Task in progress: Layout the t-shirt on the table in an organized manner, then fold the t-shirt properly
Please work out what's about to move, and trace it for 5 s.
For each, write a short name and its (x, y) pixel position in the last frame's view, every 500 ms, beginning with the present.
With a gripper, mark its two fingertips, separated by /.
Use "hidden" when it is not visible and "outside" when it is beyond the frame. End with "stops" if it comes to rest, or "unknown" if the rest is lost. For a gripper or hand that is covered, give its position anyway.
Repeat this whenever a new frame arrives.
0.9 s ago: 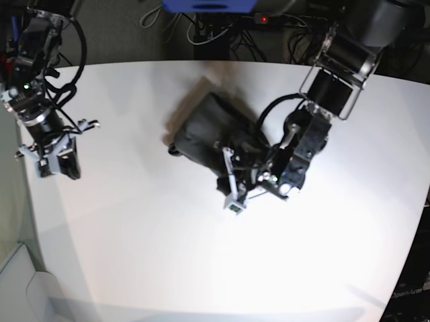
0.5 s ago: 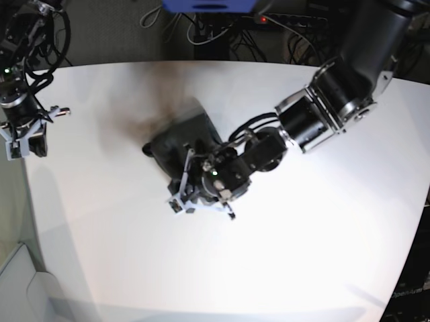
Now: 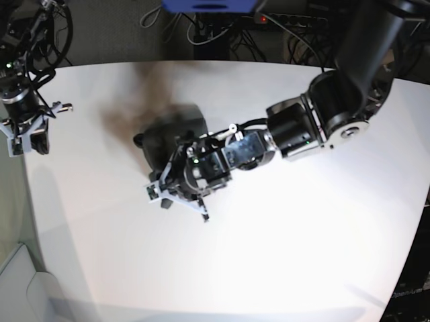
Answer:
dark grey t-shirt: (179, 152) (177, 150) (174, 146) (175, 147) (177, 151) (179, 153) (179, 153) (182, 153) (189, 154) stops
robot's left gripper: (182, 179)/(180, 173) (180, 175)/(179, 169) (177, 176)/(174, 159) (186, 194)/(180, 166) (189, 207)/(182, 179) (204, 231)/(196, 202) (326, 214)/(301, 198) (374, 151)/(347, 142) (380, 129)/(354, 121) (351, 100)/(350, 100) (340, 44)/(340, 44)
robot's right gripper: (49, 150)/(48, 150) (50, 150)/(48, 151) (51, 151)/(49, 151) (51, 151)/(50, 151) (54, 149)/(53, 150) (54, 150)/(53, 150) (112, 147)/(111, 148) (145, 134)/(144, 135) (165, 111)/(164, 111) (108, 109)/(107, 109) (81, 24)/(80, 24)

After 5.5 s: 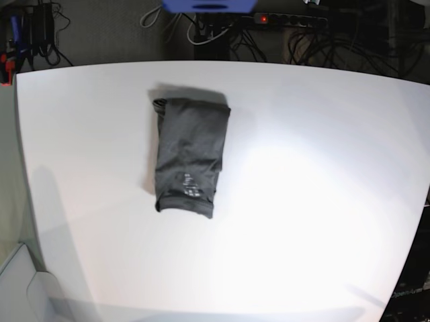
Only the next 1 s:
robot's left gripper: outside outside (287, 9)/(287, 9)
robot's right gripper: outside outside (136, 4)/(135, 4)

